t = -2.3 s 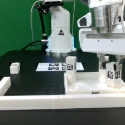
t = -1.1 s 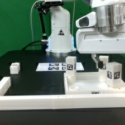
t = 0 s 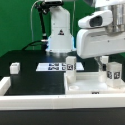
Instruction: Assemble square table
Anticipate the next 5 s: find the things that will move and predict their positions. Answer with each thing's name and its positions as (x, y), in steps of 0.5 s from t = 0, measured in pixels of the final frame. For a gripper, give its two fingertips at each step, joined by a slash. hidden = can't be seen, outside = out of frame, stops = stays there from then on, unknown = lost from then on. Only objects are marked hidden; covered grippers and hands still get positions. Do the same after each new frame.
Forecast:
gripper: (104, 71)/outside (109, 70)/(119, 68) (107, 69)/(118, 69) (109, 69)/(118, 70) (110, 69)/(118, 71) (102, 68)/(124, 70) (104, 69)/outside (105, 70)/outside (110, 70)/(122, 68) (110, 70)/(120, 69) (108, 69)/(119, 70)

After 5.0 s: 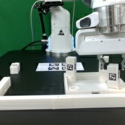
gripper: (108, 69)/(119, 70) (109, 69)/(118, 70) (107, 68)/(120, 70) (102, 69)/outside (102, 71)/outside (102, 71)/(124, 69) (108, 71)/(119, 70) (106, 71)/(117, 70) (107, 70)/(117, 71) (109, 70)/(115, 72) (106, 69)/(120, 72)

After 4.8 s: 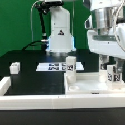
gripper: (109, 70)/(115, 72) (103, 70)/(123, 72) (101, 71)/(124, 71) (100, 71)/(123, 69) (105, 71)/(118, 69) (106, 70)/(117, 69) (109, 70)/(119, 70) (110, 69)/(117, 70) (105, 69)/(121, 71) (103, 70)/outside (102, 72)/outside

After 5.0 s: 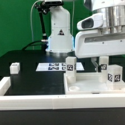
white table leg with tags: (115, 78) (115, 78) (114, 78) (112, 78) (108, 78) stops
white square tabletop: (94, 85) (94, 85) (94, 85) (92, 85) (88, 84) stops
gripper: (102, 72)/outside (106, 72)/(123, 71) (109, 72)/(119, 71) (107, 72)/(118, 71) (103, 71)/(114, 72) (95, 61)/(119, 61) (70, 50)/(93, 49) (63, 51)/(87, 50) (42, 54)/(64, 54) (23, 55)/(44, 56) (8, 58)/(28, 59)

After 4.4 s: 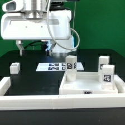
gripper: (25, 55)/(47, 55) (11, 57)/(32, 59) outside/(17, 60) outside/(16, 60) outside/(13, 61) outside/(16, 62) outside/(16, 62) outside/(15, 62) (0, 61)/(18, 62) (4, 65)/(22, 64) (4, 64)/(21, 62)

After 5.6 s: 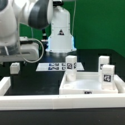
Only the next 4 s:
white table leg with tags: (15, 68) (15, 68) (15, 68) (15, 68) (16, 68) (19, 64) (22, 58) (28, 60) (29, 54)
gripper: (5, 66)/(22, 65) (6, 66)/(22, 65) (8, 68)/(24, 67) (9, 68)/(22, 67) (12, 68)/(19, 67) (15, 63)/(22, 62) (18, 59)/(25, 58) (24, 60)/(31, 60) (25, 53)/(33, 52)

